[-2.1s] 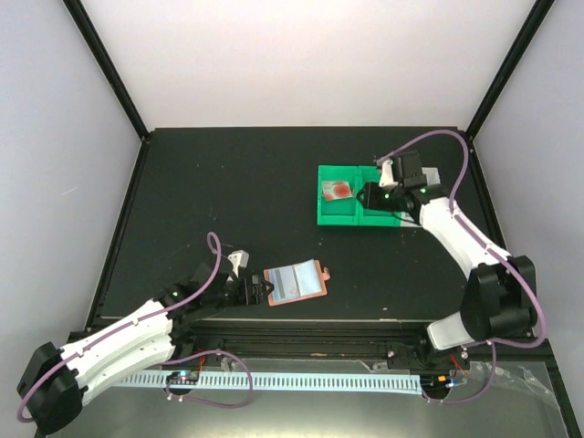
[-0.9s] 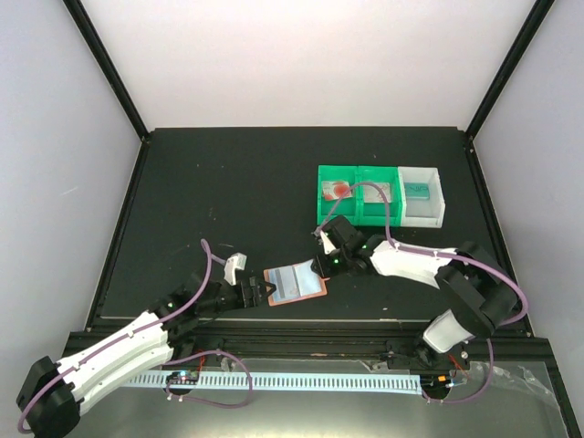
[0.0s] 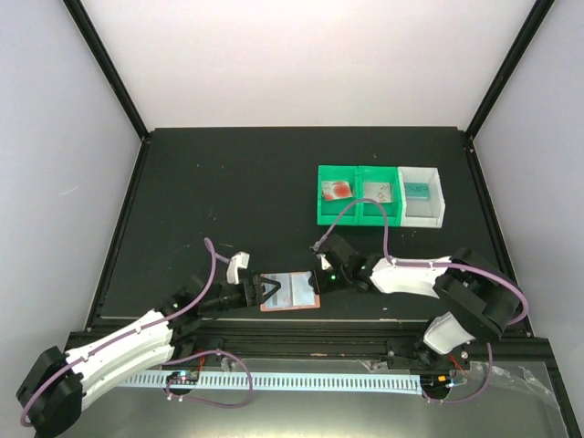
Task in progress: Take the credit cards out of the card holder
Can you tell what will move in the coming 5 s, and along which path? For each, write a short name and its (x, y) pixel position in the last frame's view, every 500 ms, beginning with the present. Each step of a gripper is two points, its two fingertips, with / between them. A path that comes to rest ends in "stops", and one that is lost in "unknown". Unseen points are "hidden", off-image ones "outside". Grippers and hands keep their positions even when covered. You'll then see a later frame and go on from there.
right gripper: (308, 280)/(308, 283) (305, 282)/(305, 285) (302, 276)/(302, 280) (288, 279)/(288, 282) (283, 282)/(283, 285) (282, 285)/(282, 288) (281, 288)/(281, 290) (280, 289)/(280, 292) (281, 288)/(281, 291) (284, 289)/(284, 292) (286, 290)/(286, 293)

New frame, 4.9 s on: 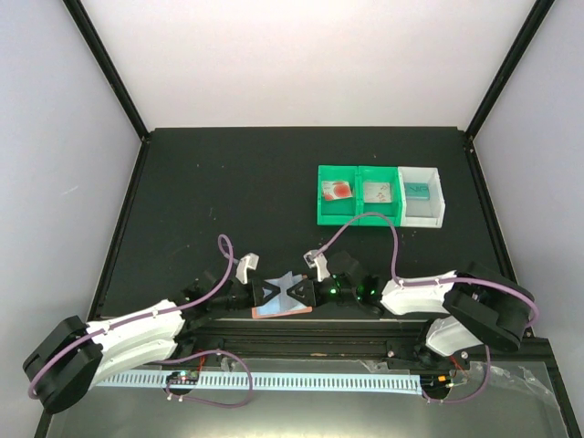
right gripper: (287, 290)/(287, 293) (285, 292)/(285, 295) (283, 293)/(283, 296) (286, 292)/(286, 295) (292, 286)/(292, 289) (281, 289)/(281, 292) (276, 297)/(276, 299) (277, 297)/(277, 300) (278, 296)/(278, 298) (279, 296)/(280, 298) (283, 293)/(284, 296)

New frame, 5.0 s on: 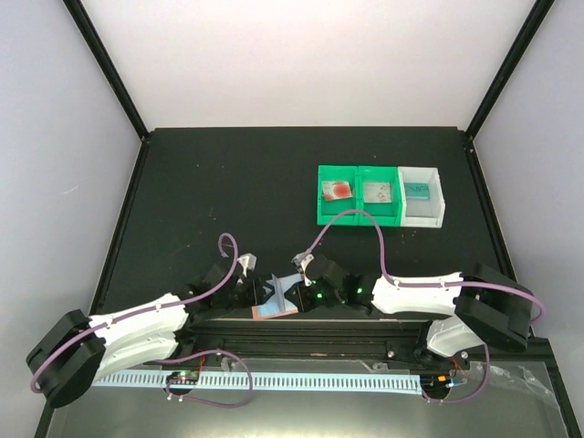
right gripper: (284, 293)/(284, 296) (278, 295)/(278, 297) (282, 295)/(283, 297) (284, 296)/(285, 298) (280, 308)/(280, 310) (279, 309)/(279, 312) (283, 305)/(283, 308) (285, 301)/(285, 304) (284, 298)/(284, 301) (288, 295)/(288, 299) (294, 283)/(294, 286)

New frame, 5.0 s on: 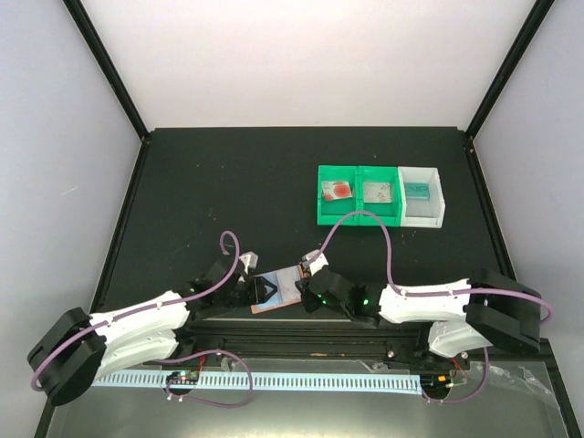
right gripper: (295, 282)/(295, 285) (289, 284)/(289, 287) (290, 283)/(290, 287) (290, 283)/(290, 287) (291, 283)/(291, 287) (289, 281)/(289, 285) (282, 285)/(282, 288) (275, 288)/(275, 292) stops

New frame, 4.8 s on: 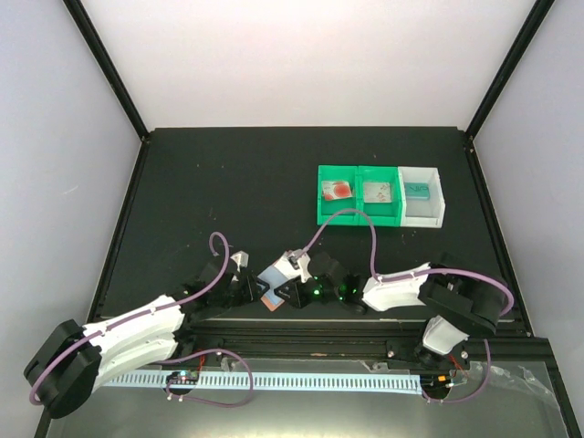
pink card holder: (279, 281) (278, 281) (275, 285) (272, 290) stops
left gripper: (270, 285)/(270, 287) (265, 277)/(265, 280) (266, 276)/(266, 279) (269, 276)/(269, 280) (268, 276)/(268, 280) (269, 276)/(269, 280) (272, 274)/(272, 278) (276, 273)/(276, 276) (279, 271)/(279, 274) (286, 267)/(286, 270) (291, 262)/(292, 266)
right gripper: (274, 289)/(274, 293) (274, 279)/(274, 283) (275, 281)/(276, 285) (277, 286)/(277, 290) (277, 289)/(277, 293) (277, 288)/(277, 292) (277, 288)/(277, 292) (277, 288)/(277, 291) (278, 286)/(278, 290) (283, 277)/(283, 281) (293, 272)/(293, 276)

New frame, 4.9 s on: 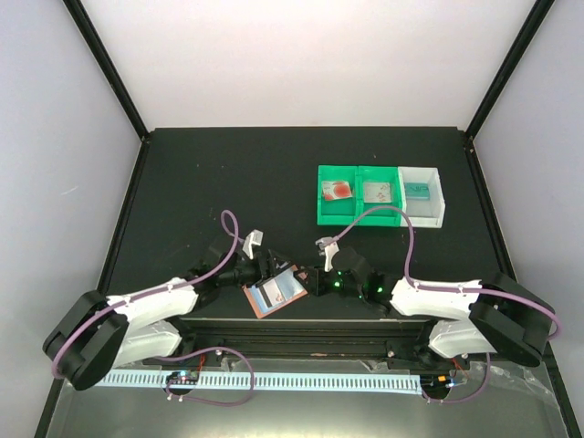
left gripper: (290, 261)/(291, 265) (294, 266)/(294, 270) (286, 259)/(287, 262) (276, 261)/(277, 264) (269, 269)/(269, 273) (271, 269)/(271, 273) (273, 268)/(273, 272) (279, 266)/(279, 269) (284, 262)/(284, 266) (279, 262)/(279, 265) (272, 266)/(272, 270)
right gripper: (293, 272)/(293, 276) (293, 274)/(293, 277) (276, 284)/(276, 288) (266, 290)/(267, 294) (267, 291)/(268, 294) (274, 287)/(275, 291) stops

